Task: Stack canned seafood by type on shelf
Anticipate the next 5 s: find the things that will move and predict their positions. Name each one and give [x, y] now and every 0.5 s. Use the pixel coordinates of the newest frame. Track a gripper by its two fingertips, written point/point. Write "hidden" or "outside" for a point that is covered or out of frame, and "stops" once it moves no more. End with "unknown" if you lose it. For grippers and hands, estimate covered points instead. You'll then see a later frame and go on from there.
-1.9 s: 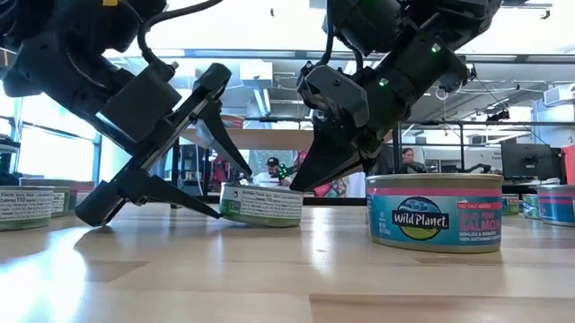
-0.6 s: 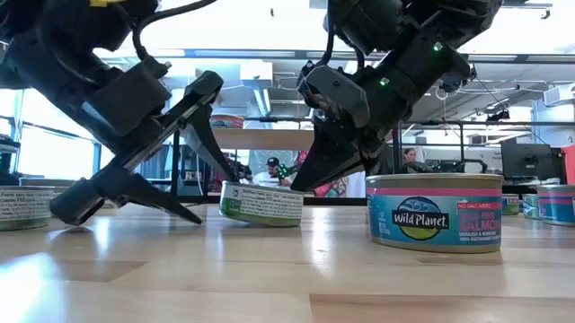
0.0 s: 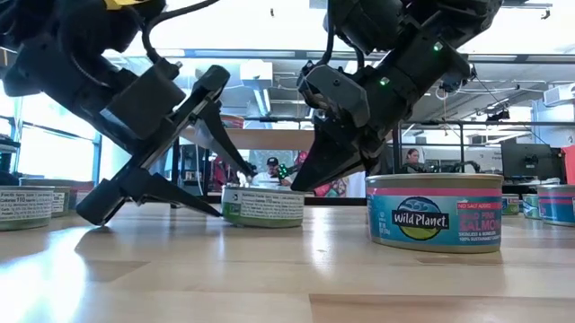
green-labeled seafood can: [262, 206] [264, 203] [266, 198] [264, 189] [258, 187] [271, 180] [285, 170] [302, 172] [304, 168] [292, 164] [283, 131]
robot's left gripper: [246, 176]/[218, 215] [243, 175]/[214, 214] [256, 174]/[231, 213] [256, 173]/[240, 201] [246, 174]/[234, 194] [262, 164]/[252, 179] [273, 156]/[265, 168] [267, 166]/[256, 183] [286, 144]/[279, 158] [285, 148]/[279, 159] [268, 94]/[264, 105]
robot's right gripper: [311, 222]/[311, 222] [314, 223]/[314, 223] [315, 223]/[315, 223] [315, 223]/[315, 223] [320, 168]/[321, 168] [289, 147]/[290, 137] [266, 149]/[271, 139] [299, 163]/[302, 156] [299, 136]/[302, 132] [296, 135]/[299, 132] [346, 46]/[361, 49]

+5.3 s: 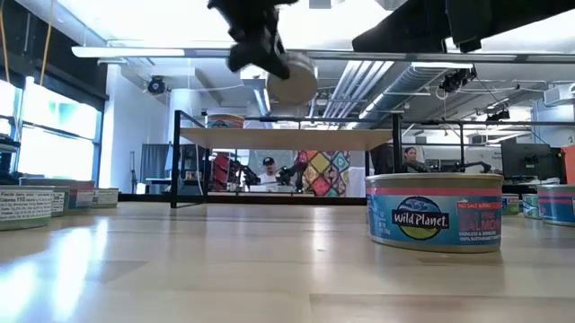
green-labeled seafood can: [291, 79] [277, 111] [283, 117] [287, 118] [291, 120] [294, 124] stops
robot's left gripper: [286, 63]/[285, 73] [272, 99]/[272, 106] [276, 110]/[276, 119] [281, 114]/[281, 123] [280, 116]/[279, 129] [283, 119]/[281, 133] [288, 107]/[286, 117] [291, 110]/[292, 110] [292, 126]/[292, 126] [289, 126]/[289, 126] [284, 100]/[284, 100]
robot's right gripper: [355, 45]/[370, 48] [351, 65]/[368, 64] [352, 68]/[368, 68] [352, 68]/[368, 68] [352, 68]/[368, 68] [352, 68]/[368, 69] [352, 68]/[368, 69] [349, 71]/[366, 71] [344, 76]/[361, 76] [345, 76]/[361, 77] [350, 75]/[366, 77]

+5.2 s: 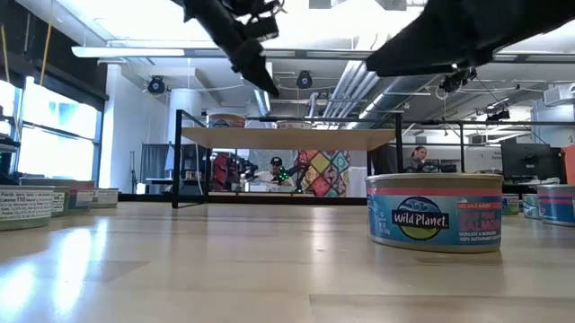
robot's left gripper: [275, 96]/[275, 96] [232, 79]/[232, 79] [188, 66]/[188, 66] [188, 70]/[188, 70] [184, 77]/[184, 77] [183, 78]/[183, 78] [183, 78]/[183, 78] [203, 77]/[203, 77] [241, 101]/[241, 101] [268, 125]/[268, 125] [314, 161]/[314, 161]
robot's right gripper: [368, 63]/[377, 71] [444, 130]/[449, 142] [566, 197]/[562, 201] [553, 127]/[552, 128] [533, 133]/[533, 133] outside outside [410, 213]/[410, 213] [301, 197]/[301, 197] [349, 162]/[349, 162] [347, 173]/[351, 175]

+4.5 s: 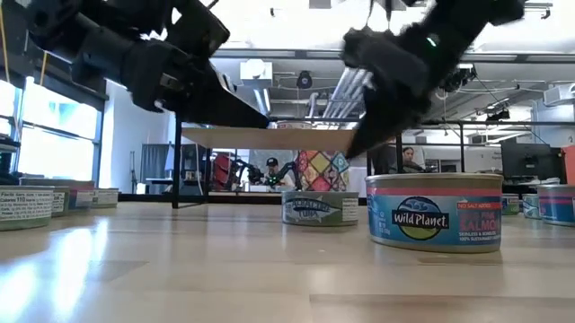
green albacore tuna can: [320, 208] [320, 208] [320, 208] [320, 208] [318, 208] [316, 189] [316, 185] [322, 165] [331, 86] [336, 88] [346, 116]
robot's left gripper: [268, 125]/[268, 125] [314, 161]/[314, 161] [321, 195]/[321, 195] [316, 202]/[316, 202] [312, 209]/[312, 209] [310, 217]/[310, 217] [308, 220]/[308, 220] [306, 219]/[306, 219] [282, 125]/[282, 125] [223, 92]/[223, 92] [211, 90]/[211, 90]
robot's right gripper: [349, 162]/[349, 162] [347, 173]/[351, 175] [352, 166]/[353, 168] [343, 183]/[339, 180] [337, 180]/[333, 174] [322, 172]/[321, 166] [325, 179]/[317, 159] [321, 175]/[317, 164] [332, 78]/[332, 70] [337, 87]/[339, 80] [345, 115]/[345, 108]

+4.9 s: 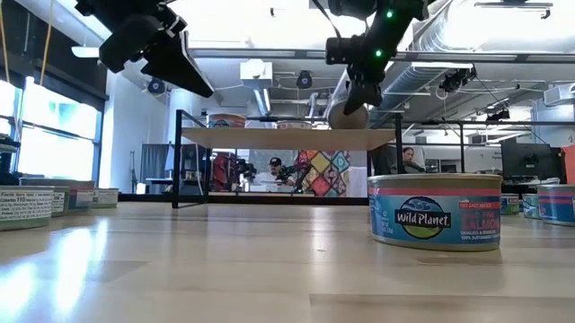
green albacore tuna can: [348, 116] [341, 119] [341, 119] [341, 123] [343, 126] [344, 127] [349, 127] stops
robot's right gripper: [345, 112]/[345, 106] [340, 120]/[340, 113] [345, 128]/[343, 120] [352, 129]/[348, 117] [355, 113]/[356, 103] [335, 121]/[340, 121] [345, 128]/[345, 128] [341, 115]/[342, 114] [299, 87]/[299, 87] [297, 120]/[297, 120] [300, 124]/[300, 124]

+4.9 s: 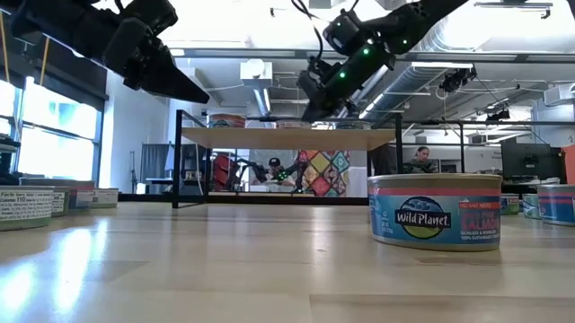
robot's left gripper: [208, 101]/[208, 101] [208, 101]/[208, 101] [208, 101]/[208, 101] [208, 101]/[208, 101] [208, 101]/[208, 101] [208, 101]/[208, 101] [198, 101]/[198, 101] [194, 99]/[194, 99] [197, 95]/[197, 95] [198, 73]/[198, 73] [193, 65]/[193, 65]
robot's right gripper: [300, 125]/[300, 125] [299, 122]/[299, 122] [299, 119]/[299, 119] [287, 126]/[287, 126] [287, 130]/[287, 130] [285, 126]/[285, 126] [264, 101]/[264, 101] [403, 120]/[403, 120] [510, 106]/[510, 106] [482, 93]/[482, 93] [373, 108]/[369, 112]

